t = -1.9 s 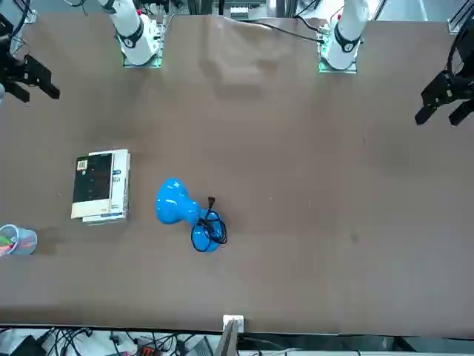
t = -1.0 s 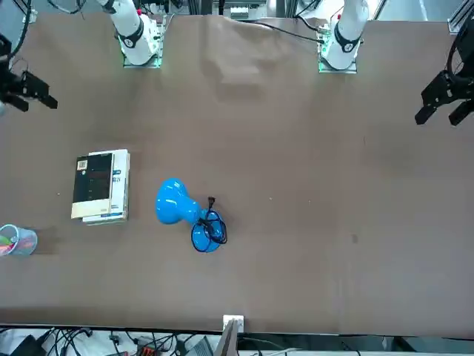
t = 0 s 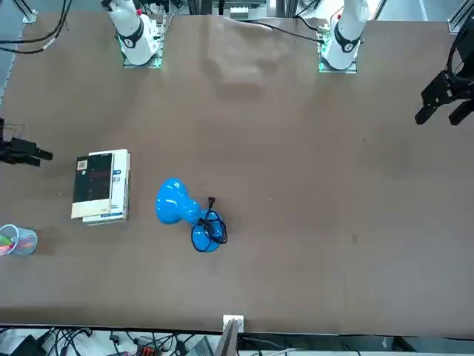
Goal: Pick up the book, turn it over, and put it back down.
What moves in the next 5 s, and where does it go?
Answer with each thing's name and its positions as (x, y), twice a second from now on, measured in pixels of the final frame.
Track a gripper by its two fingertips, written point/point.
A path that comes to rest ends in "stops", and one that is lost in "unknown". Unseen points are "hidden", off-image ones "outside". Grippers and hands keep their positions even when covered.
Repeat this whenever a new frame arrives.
black book with cream band: (93, 185) (93, 185) (93, 185) (93, 185) (93, 185) (93, 185) (92, 185) (91, 185) (90, 185) (72, 182) (47, 177)
left gripper: (52, 156)/(39, 163) (65, 173)/(60, 179) (69, 179)/(68, 183) (69, 181)/(70, 185) (75, 180)/(76, 185) (78, 181)/(78, 186) (79, 182)/(79, 186) (78, 182)/(78, 185) (78, 182)/(78, 185) (60, 179)/(60, 182) (36, 174)/(36, 177)

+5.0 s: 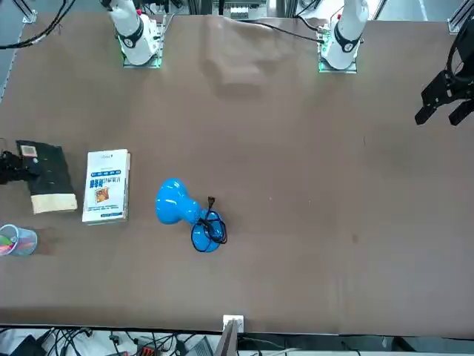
black book with cream band: (47, 177) (59, 175) (73, 177) (83, 179) (91, 180) (97, 183) stops
left gripper: (36, 174)/(36, 177) (57, 169)/(55, 169) (75, 174)/(75, 172) (87, 176)/(87, 173) (97, 175)/(96, 172) (103, 177)/(102, 174) (105, 178)/(104, 175) stops

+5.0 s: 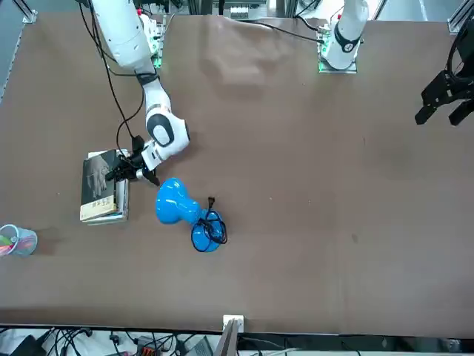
left gripper: (107, 181)/(105, 177) (111, 184)/(103, 175) (113, 185)/(102, 173) (115, 184)/(102, 173) (115, 182)/(102, 172) (111, 179)/(97, 170) (111, 180)/(96, 170) (112, 182)/(96, 170) (113, 184)/(96, 171) (119, 189)/(101, 173) (127, 188)/(108, 176)

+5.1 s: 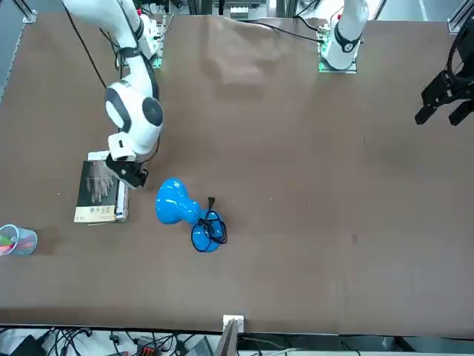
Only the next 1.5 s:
left gripper: (130, 187)/(110, 177) (130, 169)/(110, 165) (99, 152)/(77, 154) (70, 133)/(39, 136)

